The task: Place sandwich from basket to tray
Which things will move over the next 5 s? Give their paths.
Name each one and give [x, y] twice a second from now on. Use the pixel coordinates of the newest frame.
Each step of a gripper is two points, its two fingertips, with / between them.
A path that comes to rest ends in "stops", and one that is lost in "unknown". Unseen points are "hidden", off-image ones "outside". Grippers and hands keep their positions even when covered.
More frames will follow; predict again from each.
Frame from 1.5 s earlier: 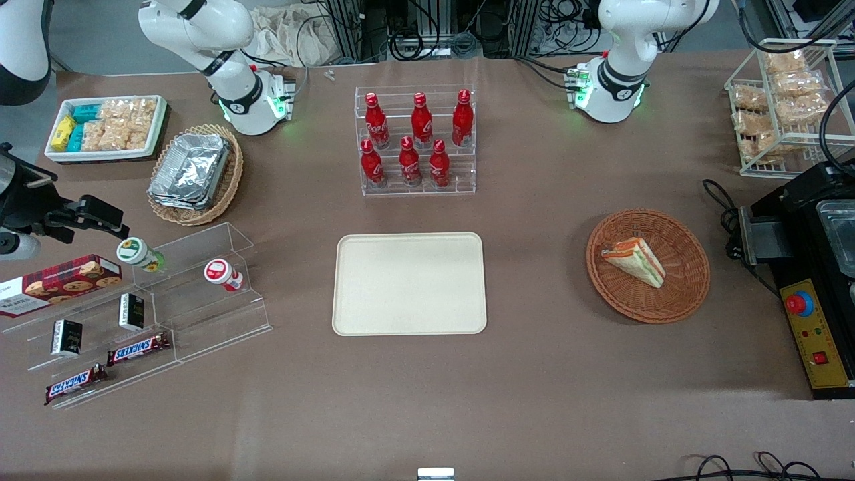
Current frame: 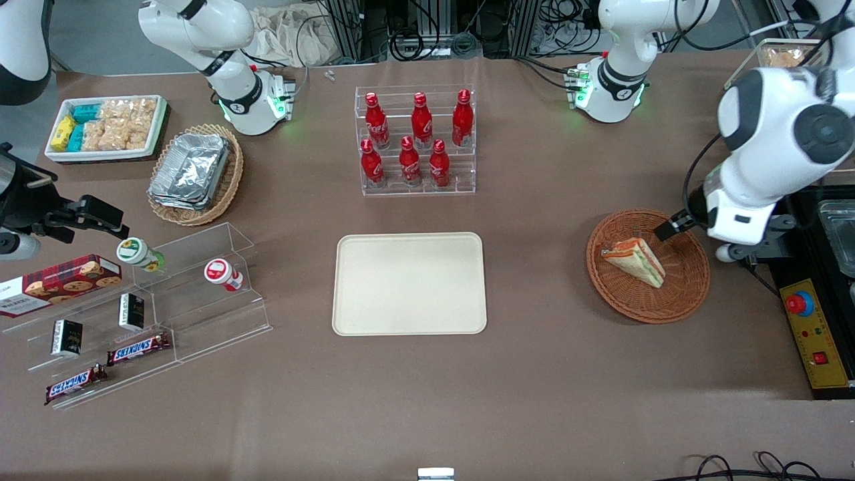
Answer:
triangular sandwich: [636, 261] [636, 261] [636, 261] [636, 261] [642, 261] [677, 248] [657, 246] [590, 244] [518, 262] [478, 277] [467, 282]
gripper: [661, 237]/[697, 216] [639, 259]/[666, 234] [632, 262]/[656, 237] [627, 264]/[648, 240] [638, 257]/[642, 250] [674, 245]/[679, 239] [665, 236]/[670, 231] [582, 229]/[588, 226] [510, 244]/[516, 243] [466, 258]/[471, 258] [463, 268]/[468, 268]

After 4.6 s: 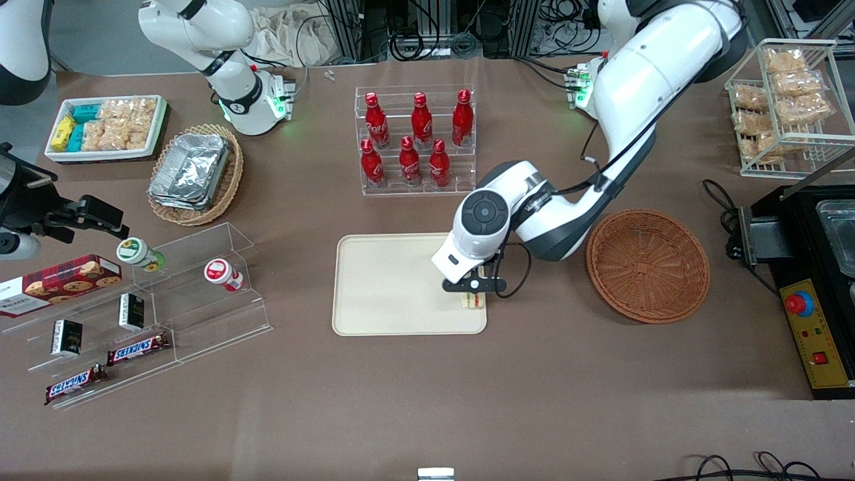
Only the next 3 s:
gripper: [466, 262]/[472, 261] [460, 268]/[469, 268] [466, 278]/[502, 273] [578, 272]/[627, 265] [669, 257]/[718, 240] [682, 256]/[732, 239] [715, 253]/[769, 242]

